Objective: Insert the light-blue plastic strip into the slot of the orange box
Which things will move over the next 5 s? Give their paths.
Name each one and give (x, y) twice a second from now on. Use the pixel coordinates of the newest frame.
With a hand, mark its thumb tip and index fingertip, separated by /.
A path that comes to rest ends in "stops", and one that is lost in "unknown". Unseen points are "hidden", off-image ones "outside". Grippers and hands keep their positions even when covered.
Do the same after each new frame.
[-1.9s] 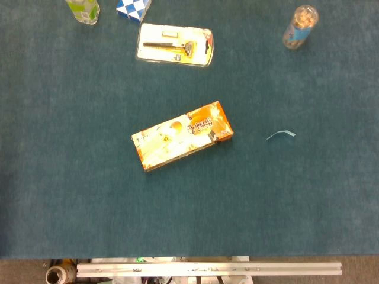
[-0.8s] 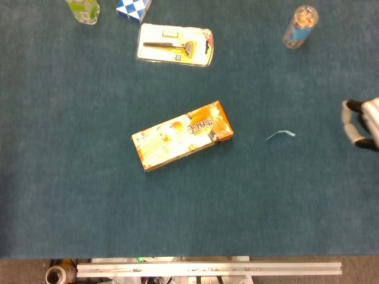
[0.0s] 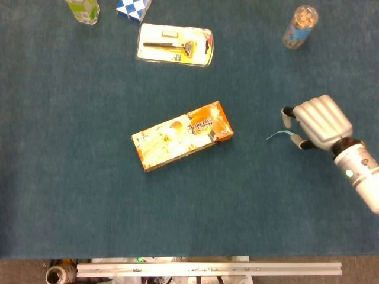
light-blue plastic strip: (282, 133) (282, 133) (282, 133) (281, 133) (280, 132) (280, 131) (257, 130) (224, 130) (204, 130) (194, 126) (186, 125)
right robot hand: (292, 136)/(288, 127) (282, 141)/(277, 132) (277, 140)/(272, 132) (272, 137)/(269, 132) (270, 135)/(269, 132) (270, 134)/(270, 133) (250, 131)/(250, 129) (220, 130)/(219, 128) (197, 124)/(198, 122) (189, 120)/(188, 117) (186, 119)/(183, 116)

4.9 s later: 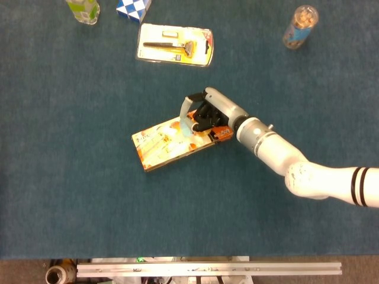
right robot hand: (185, 119)/(182, 117) (191, 121)/(185, 111) (199, 119)/(193, 91) (237, 108)/(230, 83) (310, 95)/(304, 94) (362, 98)/(356, 99) (367, 100)/(357, 97) (370, 101)/(357, 94) (372, 102)/(359, 92) (376, 101)/(364, 90) (378, 101)/(368, 88)
left robot hand: outside outside outside outside outside (47, 134)/(68, 102) (92, 137)/(118, 118) (132, 141)/(161, 127) (153, 142)/(182, 130) (158, 141)/(186, 130) (159, 143)/(186, 131)

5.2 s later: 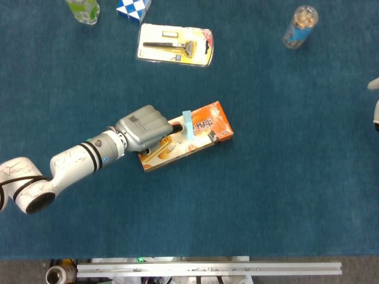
left robot hand: (159, 144)/(186, 132) (161, 146)/(188, 134) (161, 148)/(188, 136) (164, 146)/(191, 134) (165, 146)/(192, 133) (166, 149)/(192, 137) (166, 149)/(193, 137) (165, 146)/(192, 133) (166, 147)/(193, 134) (164, 144)/(193, 129) (120, 115)/(147, 86)

